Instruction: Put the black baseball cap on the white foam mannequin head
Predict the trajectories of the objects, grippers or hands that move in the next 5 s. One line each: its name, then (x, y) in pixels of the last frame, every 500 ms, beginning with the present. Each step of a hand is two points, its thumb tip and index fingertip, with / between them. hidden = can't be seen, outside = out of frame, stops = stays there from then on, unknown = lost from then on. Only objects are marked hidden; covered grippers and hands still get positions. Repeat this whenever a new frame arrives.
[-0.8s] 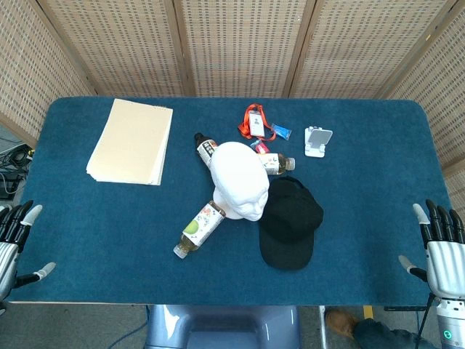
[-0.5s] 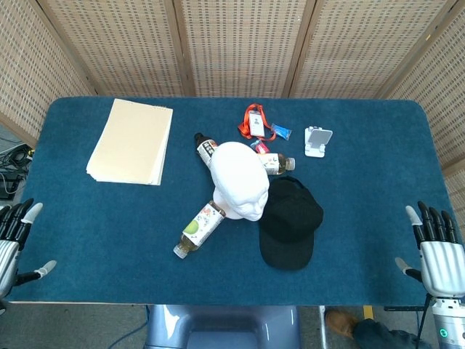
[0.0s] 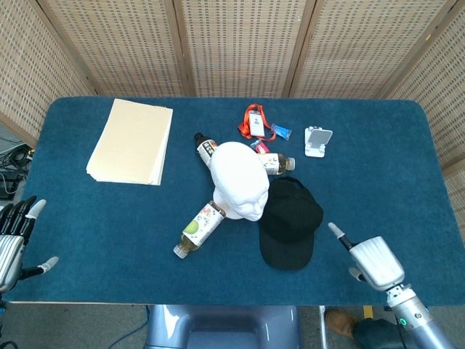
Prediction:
black baseball cap: (289, 222) (289, 222) (289, 222) (289, 221) (290, 214) (295, 198) (295, 193) (292, 186) (290, 179) (296, 173) (328, 145)
left robot hand: (57, 258)/(44, 201) (59, 257)/(47, 200) (60, 256)/(48, 199) (59, 255)/(47, 198) (59, 255)/(47, 198) (58, 255)/(45, 197) (59, 255)/(45, 198) (59, 255)/(47, 198) (60, 255)/(48, 197) (61, 256)/(50, 198) (65, 257)/(55, 200)
right robot hand: (350, 270)/(330, 224) (304, 268)/(288, 242) (281, 265)/(269, 249) (277, 259)/(267, 246) (280, 252)/(273, 238) (295, 229)/(291, 213) (293, 223)/(290, 207) (285, 216)/(282, 201) (285, 209)/(283, 195) (302, 200)/(301, 187) (344, 175)/(341, 162)

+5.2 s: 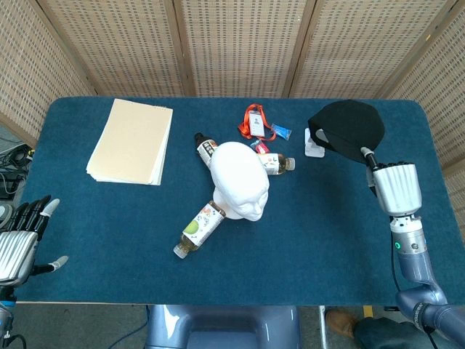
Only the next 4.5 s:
black baseball cap: (348, 129) (357, 104) (293, 123) (255, 142) (247, 159) (244, 176) (245, 184) stops
left robot hand: (68, 257)/(58, 200) (66, 257)/(56, 200) (64, 256)/(54, 198) (63, 254)/(52, 197) stops
right robot hand: (366, 161)/(363, 148) (379, 142)/(375, 128) (315, 159)/(310, 145) (277, 176)/(270, 162) (268, 192)/(261, 180) (264, 210)/(256, 198) (260, 219)/(254, 206) (262, 217)/(256, 205) (272, 223)/(255, 204) (342, 221)/(322, 187)

